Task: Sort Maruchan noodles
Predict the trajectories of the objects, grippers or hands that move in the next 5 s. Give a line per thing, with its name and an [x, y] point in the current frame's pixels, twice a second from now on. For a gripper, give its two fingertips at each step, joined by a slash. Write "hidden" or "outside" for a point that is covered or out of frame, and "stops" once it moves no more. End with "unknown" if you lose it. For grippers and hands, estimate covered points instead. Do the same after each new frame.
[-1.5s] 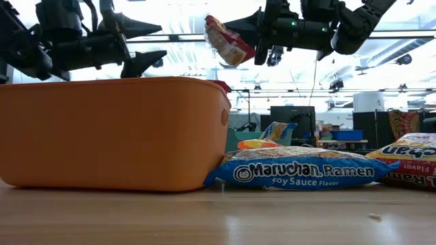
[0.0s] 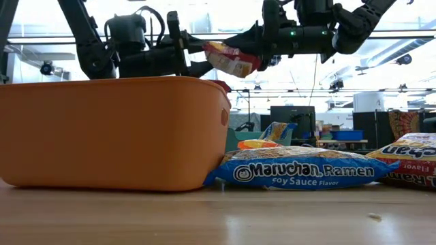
red beef ramen packet: [231, 59] [226, 57] [221, 56] [209, 43] [204, 36] [208, 44] [213, 54] [213, 52] [211, 47] [209, 40] [206, 33]
robot's left gripper: [221, 56]/[220, 42] [219, 53]/[218, 51] [215, 48]/[215, 46] [199, 31]/[198, 29] [196, 22]/[194, 20] [199, 30]/[198, 27] [207, 42]/[206, 40] [208, 40]/[207, 38] [209, 43]/[205, 33] [185, 25]/[178, 11] [156, 11]/outside
robot's right gripper: [224, 43]/[224, 43] [224, 45]/[224, 45] [226, 33]/[227, 42] [243, 15]/[243, 30] [250, 43]/[249, 59] [232, 43]/[229, 57] [225, 32]/[222, 47] [219, 37]/[218, 39] [219, 40]/[219, 41] [223, 41]/[223, 42] [214, 19]/[214, 20]

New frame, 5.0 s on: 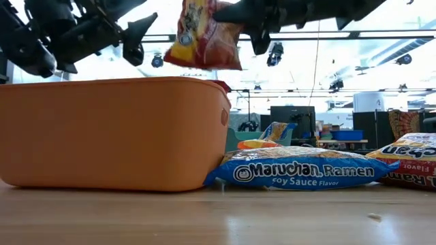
red beef ramen packet: [206, 33] [169, 39] [132, 46] [118, 59] [109, 68] [109, 68] [109, 68] [110, 69] [123, 67] [146, 61] [151, 57]
robot's left gripper: [156, 11]/outside [156, 19]/[149, 4] [156, 19]/[149, 4] [157, 20]/[149, 5] [158, 22]/[150, 6] outside [128, 50]/[113, 29] [114, 38]/[89, 13] [147, 31]/[141, 25] [192, 20]/[192, 20] [195, 12]/[192, 4]
robot's right gripper: [214, 19]/[214, 20] outside [135, 27]/[136, 28] [126, 31]/[128, 34] [139, 26]/[148, 40] [213, 24]/[214, 30] outside [273, 14]/[272, 20] [270, 19]/[269, 24] [269, 17]/[268, 21] [269, 16]/[268, 20]

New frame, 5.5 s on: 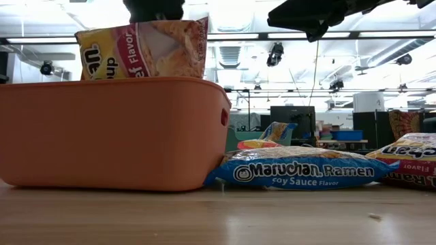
robot's left gripper: outside outside [170, 44]/[163, 39] [184, 46]/[181, 42] [218, 63]/[218, 58] [246, 98]/[248, 94] [258, 119]/[262, 117] [256, 141]/[259, 140] [250, 147]/[254, 147] [246, 152]/[249, 152] [245, 153]/[248, 153]
robot's right gripper: [269, 17]/[268, 21] [272, 71]/[274, 74] [278, 105]/[280, 108] [289, 117]/[293, 120] [296, 132]/[308, 145] [291, 134]/[304, 148] [283, 143]/[297, 157] [280, 146]/[293, 161] [272, 136]/[284, 154] [270, 135]/[282, 153] [261, 143]/[273, 162]

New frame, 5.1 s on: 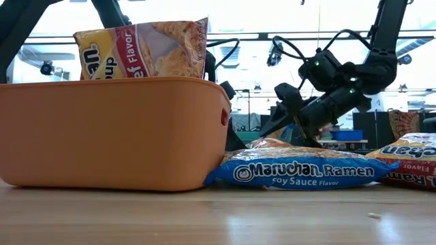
orange ramen packet: [268, 148] [268, 146] [268, 145] [264, 131] [255, 109] [246, 87] [247, 88] [237, 90] hidden hidden hidden
robot's left gripper: [245, 153]/[248, 153] [246, 152]/[249, 152] [246, 144]/[248, 144] [237, 86]/[237, 84] [220, 13]/[218, 5] [222, 58]/[226, 46] [233, 71]/[236, 66] [232, 73]/[232, 72] [193, 76]/[193, 76] [140, 93]/[140, 93] [139, 113]/[139, 114]
robot's right gripper: [260, 141]/[271, 159] [258, 137]/[265, 151] [260, 141]/[261, 144] [257, 117]/[257, 119] [248, 75]/[247, 76] [242, 72]/[242, 73] [243, 74]/[243, 75] [240, 65]/[240, 70] [245, 50]/[248, 59] [245, 55]/[248, 63] [245, 55]/[248, 63]

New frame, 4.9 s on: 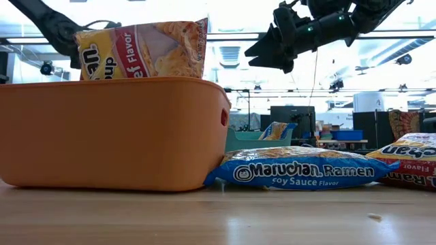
robot's left gripper: [140, 111]/[140, 111] [137, 127]/[138, 128] [136, 119]/[143, 121] [145, 91]/[151, 90] [160, 98]/[159, 93] [158, 145]/[158, 145] [196, 128]/[196, 128] [167, 131]/[167, 131] [159, 142]/[159, 142] [184, 144]/[184, 144] [179, 141]/[179, 141]
robot's right gripper: [245, 55]/[248, 63] [245, 56]/[248, 64] [246, 57]/[249, 66] [246, 58]/[249, 66] [247, 60]/[250, 68] [248, 65]/[252, 73] [248, 65]/[252, 74] [257, 75]/[261, 89] [265, 93]/[274, 112] [244, 117]/[255, 137] [234, 137]/[247, 157]

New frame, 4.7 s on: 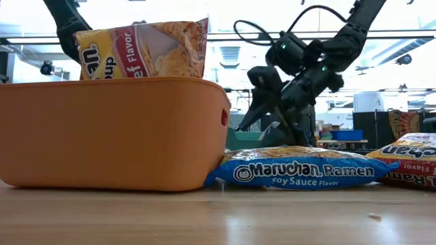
blue ramen packet: hidden hidden [217, 152] [217, 152] [217, 150] [217, 148] [217, 147] [218, 146] [222, 116] [228, 88] [240, 104]
robot's left gripper: [192, 134]/[192, 134] [180, 142]/[180, 142] [183, 160]/[183, 160] [186, 162]/[186, 162] [187, 160]/[187, 160] [188, 159]/[188, 159] [190, 158]/[190, 158] [192, 155]/[192, 155] [185, 118]/[185, 118] [173, 69]/[173, 69] [174, 66]/[174, 66]
robot's right gripper: [241, 130]/[253, 150] [232, 142]/[246, 160] [227, 141]/[241, 158] [224, 135]/[237, 152] [214, 140]/[226, 159] [207, 137]/[216, 153] [206, 143]/[213, 154] [210, 146]/[211, 149] [208, 124]/[208, 125] [228, 81]/[228, 81] [254, 98]/[255, 98]

